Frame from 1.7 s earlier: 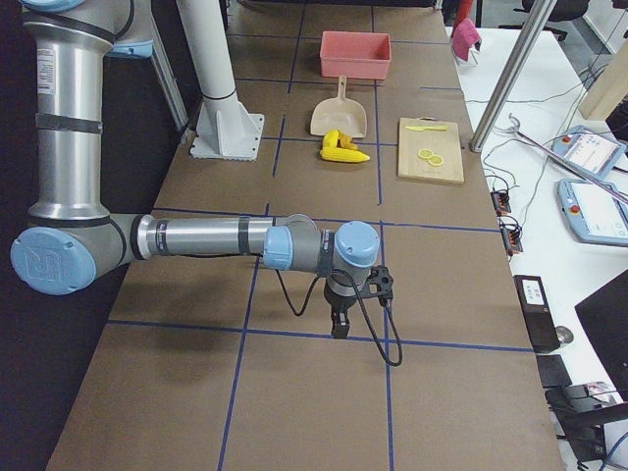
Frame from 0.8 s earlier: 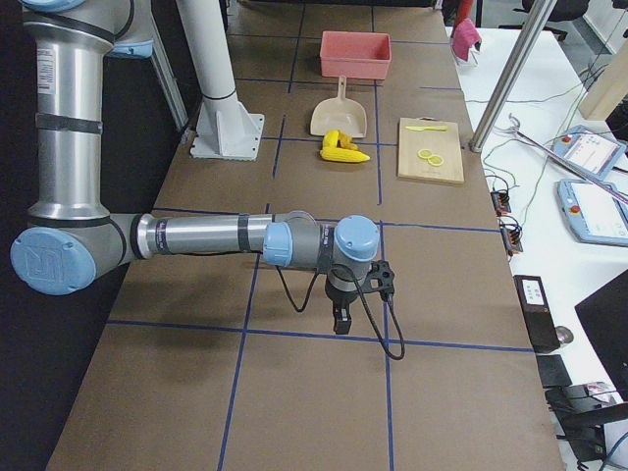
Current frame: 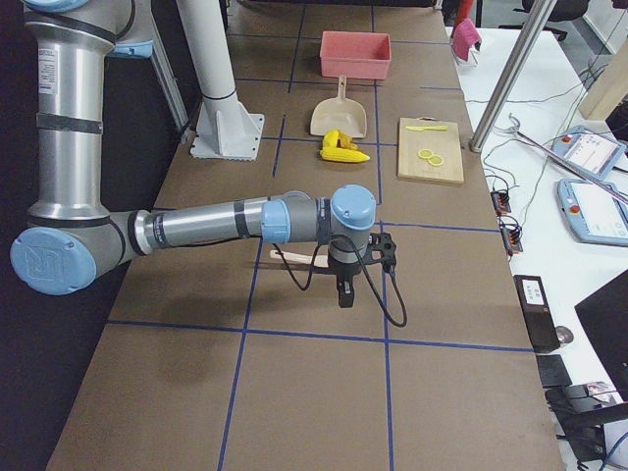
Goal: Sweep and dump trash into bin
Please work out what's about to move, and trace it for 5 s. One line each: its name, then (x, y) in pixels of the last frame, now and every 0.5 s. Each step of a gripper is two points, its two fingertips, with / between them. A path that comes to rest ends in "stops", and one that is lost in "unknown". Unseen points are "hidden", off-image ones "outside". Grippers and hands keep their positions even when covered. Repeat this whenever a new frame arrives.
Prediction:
robot's left gripper: outside/(339, 2) outside/(339, 3) outside/(339, 3) outside/(339, 3) outside/(339, 3) outside/(339, 3) outside/(349, 1) outside/(357, 5) (381, 23)/(367, 27) (383, 49)/(366, 52) (365, 79)/(345, 81)
robot's right gripper: (339, 268)/(343, 300) (330, 207)/(331, 234) (313, 223)/(314, 249) (304, 247)/(304, 272) (298, 250)/(298, 274) (297, 260)/(297, 267) (296, 259)/(296, 266) (301, 257)/(301, 263) stops

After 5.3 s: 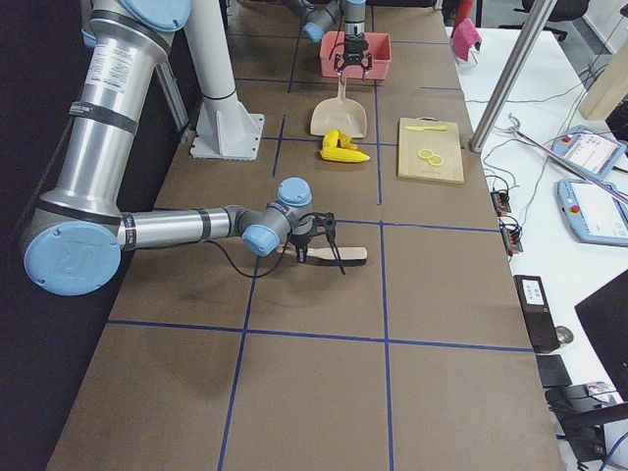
robot's left gripper: (360, 84)/(340, 85) (352, 91)/(332, 90) (346, 97)/(326, 96) (342, 103)/(322, 101) (340, 105)/(323, 103) (336, 107)/(327, 106) (341, 105)/(333, 105) (343, 102)/(336, 102) stops

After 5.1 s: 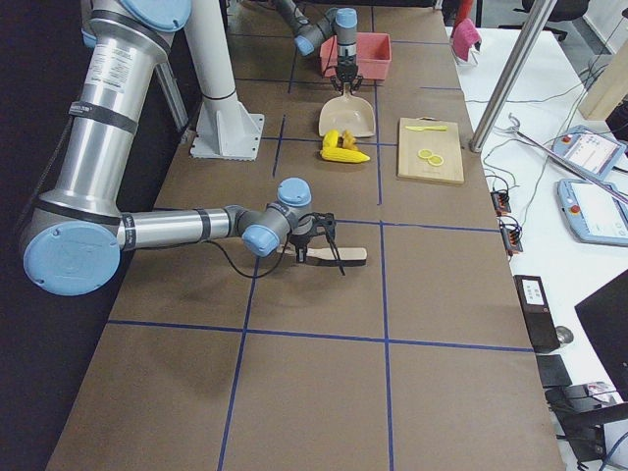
beige hand brush with black bristles: (326, 255) (330, 240) (334, 225) (329, 201) (322, 175) (320, 159) (321, 149) (323, 140) (324, 134) (324, 129) (323, 126)
yellow corn cob: (344, 155) (344, 155) (344, 155) (345, 155) (345, 155) (346, 152) (347, 146) (348, 140) (349, 133) (350, 128) (351, 125)
yellow oval toy food: (331, 139) (331, 139) (331, 139) (331, 139) (331, 139) (331, 136) (332, 131) (333, 126) (332, 121) (332, 117) (332, 115)
brown ginger piece: (348, 140) (348, 141) (347, 142) (347, 142) (347, 142) (349, 139) (352, 134) (354, 129) (352, 123) (351, 119) (350, 116)
robot's right gripper: (303, 254)/(303, 261) (304, 252)/(304, 258) (310, 225)/(310, 232) (308, 190)/(308, 196) (299, 167)/(298, 172) (300, 152)/(299, 157) (302, 144)/(301, 150) (304, 137)/(303, 143) (305, 132)/(305, 137) (305, 126)/(304, 131) (303, 123)/(303, 128)

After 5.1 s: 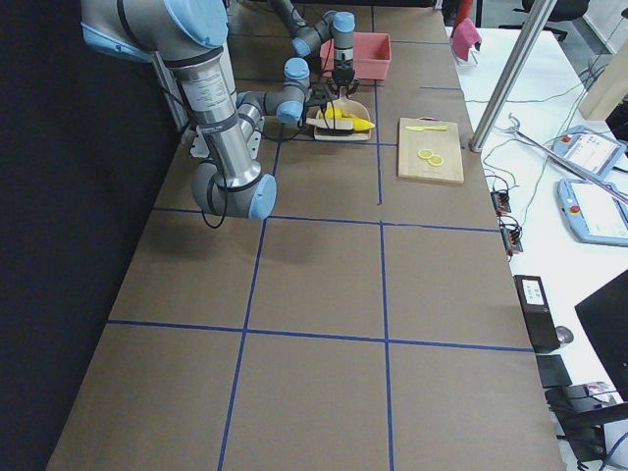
beige hand brush with black bristles: (323, 125) (322, 131) (322, 138) (326, 140) (330, 140) (333, 139) (332, 133) (331, 127) (331, 128) stops
yellow corn cob: (351, 124) (350, 131) (350, 138) (350, 139) (350, 138) (350, 135) (350, 126) (350, 117) (351, 117) stops
robot's right gripper: (303, 122)/(303, 128) (304, 126)/(303, 131) (301, 133)/(301, 138) (302, 142)/(302, 146) (309, 141)/(309, 145) (315, 137)/(315, 142) (316, 130)/(316, 134) (311, 125)/(311, 130) (309, 127)/(309, 131) (311, 133)/(311, 137) (310, 133)/(310, 138)

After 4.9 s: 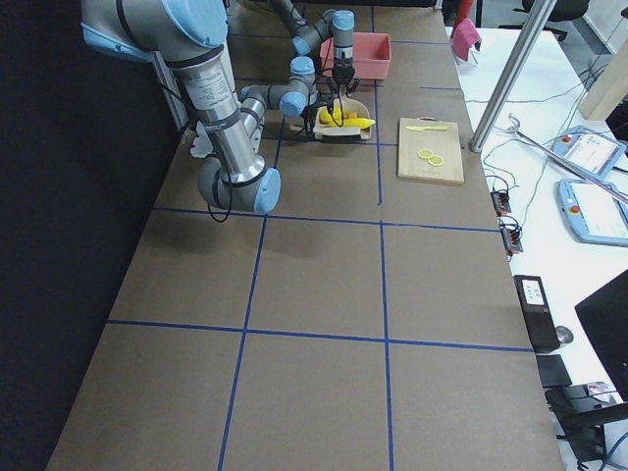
beige hand brush with black bristles: (331, 132) (330, 132) (329, 131) (328, 133) (329, 142) (330, 149) (332, 154) stops
beige dustpan: (343, 115) (343, 113) (343, 111) (343, 109) (345, 106) (348, 101) (352, 97) (355, 92) (361, 77) (368, 58) (375, 39)
yellow corn cob: (351, 123) (352, 121) (352, 119) (353, 117) (355, 115) (358, 110) (361, 103) (364, 98) (370, 81) (375, 61) (381, 41)
yellow oval toy food: (329, 116) (329, 114) (329, 113) (329, 111) (332, 108) (334, 104) (336, 100) (340, 95) (345, 79) (351, 61) (357, 42)
brown ginger piece: (348, 116) (348, 114) (348, 112) (349, 110) (351, 107) (353, 103) (355, 99) (358, 94) (363, 78) (369, 58) (374, 38)
robot's left gripper: (344, 105)/(336, 105) (344, 104)/(336, 104) (343, 103)/(336, 103) (343, 102)/(336, 103) (345, 100)/(337, 101) (346, 95)/(339, 96) (349, 91)/(341, 92) (351, 88)/(343, 89) (358, 69)/(351, 70) (361, 52)/(354, 53) (367, 34)/(360, 36)
robot's right gripper: (310, 134)/(311, 138) (309, 133)/(309, 137) (309, 131)/(309, 136) (308, 134)/(308, 138) (309, 144)/(310, 148) (311, 153)/(311, 157) stops

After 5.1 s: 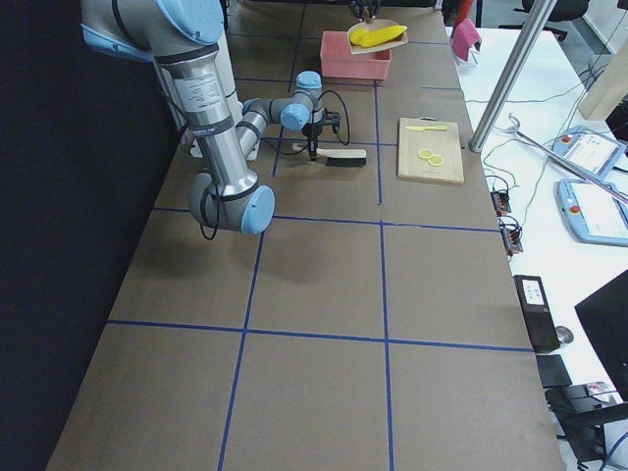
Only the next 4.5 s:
beige dustpan: (377, 33) (380, 26) (383, 19) (385, 14) (385, 13) (384, 13) (384, 11) (385, 8) (387, 9) (390, 10)
yellow corn cob: (383, 35) (384, 30) (386, 24) (386, 21) (383, 25) (380, 29) hidden hidden hidden hidden
yellow oval toy food: (359, 36) (364, 29) (368, 22) (372, 17) (371, 18) (370, 19) (361, 35) (352, 51) (345, 54) (339, 53)
brown ginger piece: (376, 32) (380, 25) (385, 18) (388, 13) (386, 15) (384, 18) hidden hidden hidden hidden
robot's left gripper: (369, 30)/(362, 32) (374, 19)/(367, 22) (377, 12)/(371, 15) (379, 8)/(372, 10) (382, 4)/(375, 6) (384, 3)/(377, 4) outside outside outside outside/(376, 0)

